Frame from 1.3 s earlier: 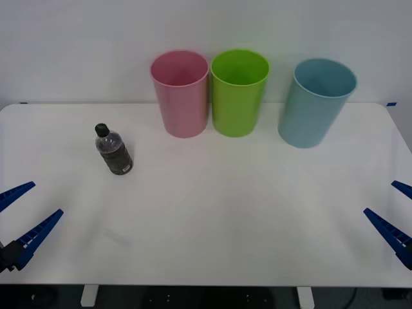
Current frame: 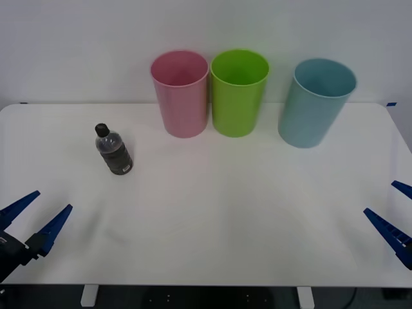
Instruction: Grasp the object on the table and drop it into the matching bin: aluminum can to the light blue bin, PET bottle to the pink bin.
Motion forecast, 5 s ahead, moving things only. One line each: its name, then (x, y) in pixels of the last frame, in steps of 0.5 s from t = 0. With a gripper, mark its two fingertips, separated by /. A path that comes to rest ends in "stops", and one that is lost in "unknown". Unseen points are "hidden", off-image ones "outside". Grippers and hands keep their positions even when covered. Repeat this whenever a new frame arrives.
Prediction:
PET bottle with black cap and dark label: (115, 151) (115, 151) (115, 151) (115, 151) (115, 151) (115, 151) (114, 149) (106, 143) (98, 124) (95, 88) (109, 53)
robot's left gripper: (67, 206)/(37, 193) (82, 197)/(50, 187) (99, 182)/(68, 173) (114, 167)/(85, 159) (123, 156)/(95, 148) (131, 151)/(104, 144) (123, 148)/(112, 145) (115, 143)/(109, 141) (104, 123)/(98, 120) (105, 84)/(99, 83) (110, 40)/(105, 40)

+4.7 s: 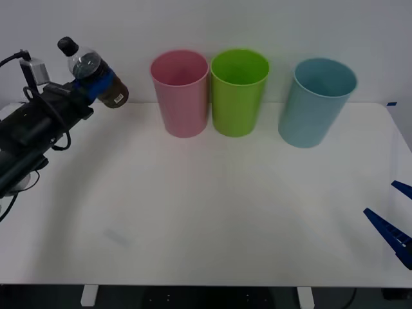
PET bottle with black cap and dark label: (95, 75) (115, 43) (138, 18) (163, 14) (173, 14) (179, 64) (185, 97) (185, 101) stops
robot's left gripper: (105, 70)/(100, 69) (118, 28)/(112, 27) (150, 13)/(143, 11) (175, 10)/(169, 8) (182, 10)/(175, 7) (192, 13)/(165, 3) (187, 20)/(158, 11) (161, 36)/(133, 27) (122, 64)/(97, 51) (70, 108)/(46, 90) (20, 165)/outside

